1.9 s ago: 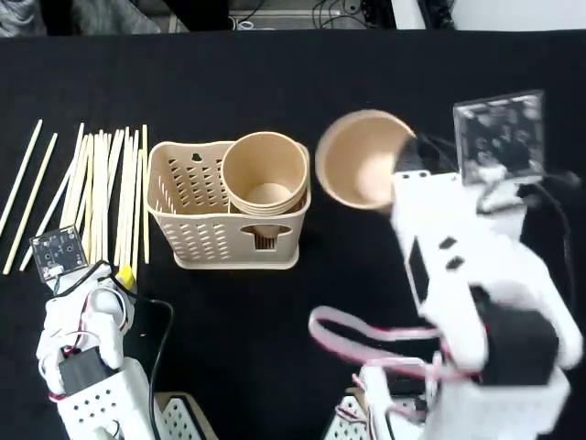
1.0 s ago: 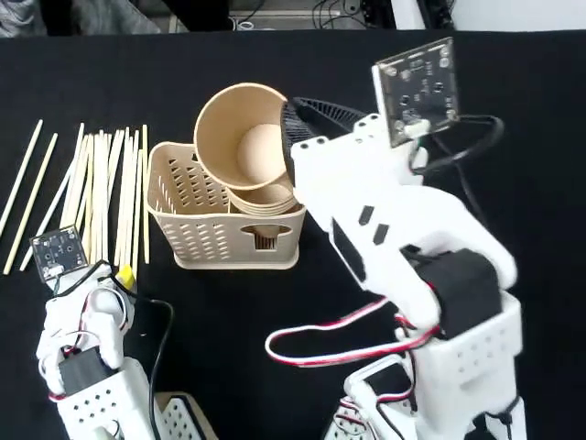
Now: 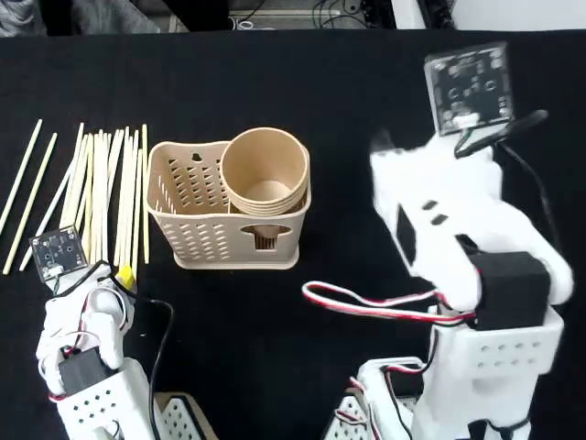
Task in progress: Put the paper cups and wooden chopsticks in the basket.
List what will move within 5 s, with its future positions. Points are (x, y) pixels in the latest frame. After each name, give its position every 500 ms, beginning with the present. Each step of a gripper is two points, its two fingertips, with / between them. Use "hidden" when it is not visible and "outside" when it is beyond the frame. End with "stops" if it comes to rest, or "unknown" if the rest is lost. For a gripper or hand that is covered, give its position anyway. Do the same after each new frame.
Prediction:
wooden chopstick: (54, 203) (54, 203) (54, 203) (54, 203) (46, 201) (38, 200) stops
wooden chopstick: (89, 203) (89, 203) (89, 203) (89, 203) (87, 203) (81, 197) (67, 176) (53, 155) (36, 133) (13, 109) (5, 92)
wooden chopstick: (94, 203) (94, 203) (94, 203) (94, 203) (91, 203) (85, 197) (70, 175) (56, 153) (39, 131) (15, 108) (7, 92)
wooden chopstick: (82, 206) (82, 206) (82, 206) (82, 206) (81, 206) (79, 204) (73, 193) (67, 183) (65, 180) (79, 206) (82, 229)
wooden chopstick: (98, 202) (98, 202) (98, 202) (98, 202) (94, 200) (89, 196) (83, 183) (77, 169) (74, 157) (89, 149) (93, 147)
wooden chopstick: (101, 201) (101, 201) (101, 201) (101, 201) (97, 199) (89, 193) (74, 175) (58, 157) (53, 141) (91, 134) (103, 126)
wooden chopstick: (105, 203) (105, 203) (105, 203) (105, 203) (100, 201) (92, 195) (77, 178) (61, 161) (55, 146) (90, 143) (102, 142)
wooden chopstick: (105, 199) (105, 199) (105, 199) (105, 199) (101, 197) (95, 191) (84, 177) (73, 163) (73, 153) (119, 162) (134, 165)
wooden chopstick: (108, 200) (108, 200) (108, 200) (108, 200) (103, 198) (100, 198) (105, 203) (110, 207) (114, 211) stops
left gripper: (114, 269)/(126, 266) (115, 269)/(127, 267) (78, 234)/(108, 228) (65, 188)/(103, 182) (75, 176)/(103, 170) (84, 169)/(98, 165) (64, 154)/(78, 150) (44, 139)/(57, 134) (24, 121)/(36, 116) (6, 96)/(12, 89) (0, 75)/(0, 70)
right gripper: (379, 134)/(417, 128) (408, 225)/(423, 211) (385, 254)/(396, 246) stops

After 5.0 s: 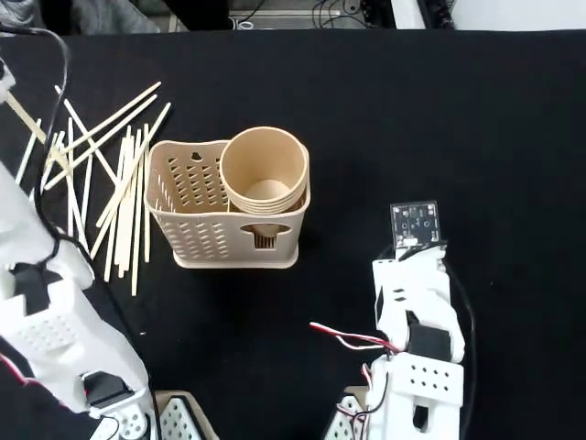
wooden chopstick: (5, 92) (57, 72) (82, 70) (89, 81) (116, 91) (161, 126) (175, 171) stops
wooden chopstick: (7, 92) (60, 72) (85, 70) (92, 81) (119, 92) (165, 125) (180, 164) stops
wooden chopstick: (78, 211) (78, 211) (78, 211) (78, 211) (78, 211) hidden hidden hidden (78, 211) (76, 211) (64, 229)
wooden chopstick: (82, 229) (82, 229) (82, 229) (82, 229) (82, 229) hidden hidden hidden (82, 229) (81, 229) (67, 229)
left gripper: (0, 75)/(0, 70) (16, 25)/(25, 20) (32, 13)/(45, 8) (48, 28)/(61, 21) (89, 53)/(103, 47) (139, 93)/(169, 89) (122, 125)/(177, 121) (72, 152)/(119, 144) (36, 176)/(76, 165) (55, 183)/(90, 174) (66, 188)/(77, 183)

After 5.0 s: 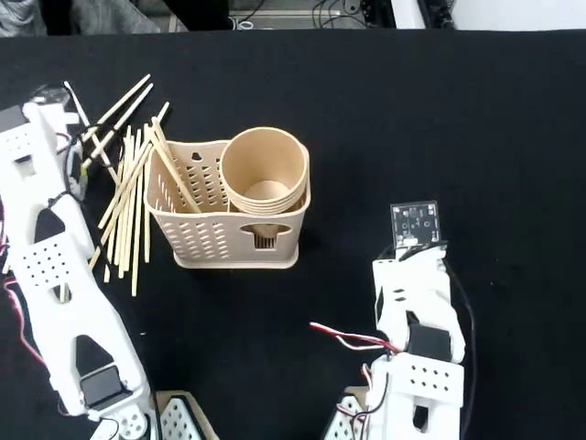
wooden chopstick: (67, 192) (70, 200) (70, 200) hidden (70, 200) (70, 200) (70, 200) (69, 200) (60, 200) (51, 200) (18, 179)
wooden chopstick: (64, 229) (57, 216) (58, 218) hidden (58, 218) (58, 218) (58, 218) (57, 218) (53, 217) (49, 216) (22, 252)
wooden chopstick: (67, 229) (27, 211) (12, 189) (33, 150) (109, 128) (164, 153) (171, 173) stops
wooden chopstick: (99, 124) (103, 123) (103, 123) (103, 123) (103, 123) (103, 123) (103, 123) (103, 123) (103, 123) (103, 123) (114, 128)
left gripper: (66, 188)/(77, 183) (35, 179)/(46, 174) (12, 164)/(24, 159) (28, 134)/(44, 131) (100, 119)/(115, 116) (130, 131)/(166, 124) (79, 160)/(123, 153) (25, 189)/(57, 183) (36, 194)/(59, 189) (48, 200)/(60, 194) (18, 188)/(30, 183)

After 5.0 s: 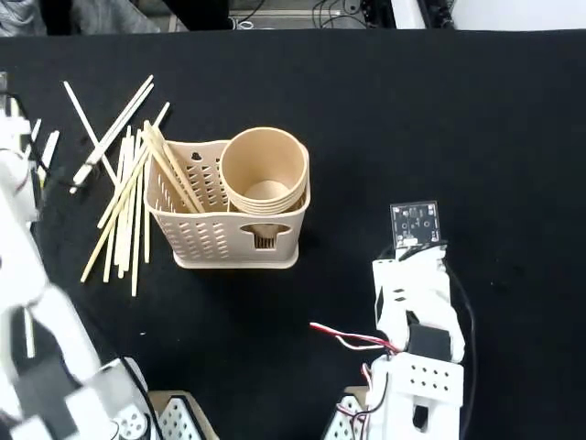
wooden chopstick: (18, 179) (0, 156) (62, 127) (124, 99) (164, 110) (191, 148) (212, 178) stops
wooden chopstick: (22, 252) (0, 174) (69, 159) (139, 144) (170, 145) (176, 158) (181, 168) stops
left gripper: (18, 188)/(30, 183) (0, 151)/(0, 147) (63, 134)/(69, 131) (126, 118)/(137, 115) (113, 124)/(129, 120) (50, 147)/(70, 139) (0, 173)/(28, 162) (11, 192)/(47, 181) (34, 194)/(55, 187) (37, 188)/(50, 183) (26, 176)/(39, 172)

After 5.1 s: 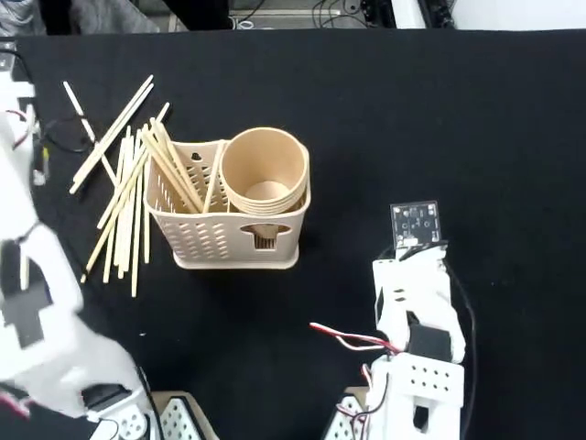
wooden chopstick: hidden hidden hidden (15, 189) (15, 189) (15, 189) (15, 189) (17, 189) (0, 185) hidden hidden
wooden chopstick: (26, 192) (34, 152) (78, 102) (163, 128) (216, 174) stops
wooden chopstick: (28, 190) (37, 149) (78, 98) (150, 128) (154, 201) stops
left gripper: (24, 174)/(37, 170) (25, 144)/(40, 140) (56, 87)/(72, 81) (129, 116)/(150, 112) (72, 143)/(111, 131) (0, 183)/(0, 170) (0, 211)/(6, 197) (0, 220)/(8, 209) outside outside outside

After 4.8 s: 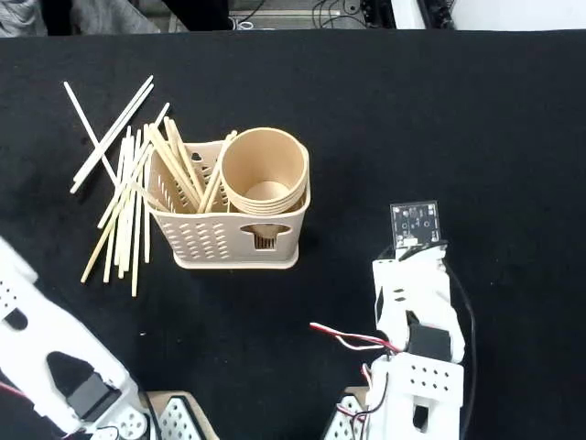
wooden chopstick: (154, 201) (154, 201) (154, 201) (156, 197) (159, 193) (161, 189) stops
left gripper: outside outside outside outside outside (114, 169)/(158, 162) (8, 193)/(30, 173) outside outside (0, 213)/(3, 202) outside

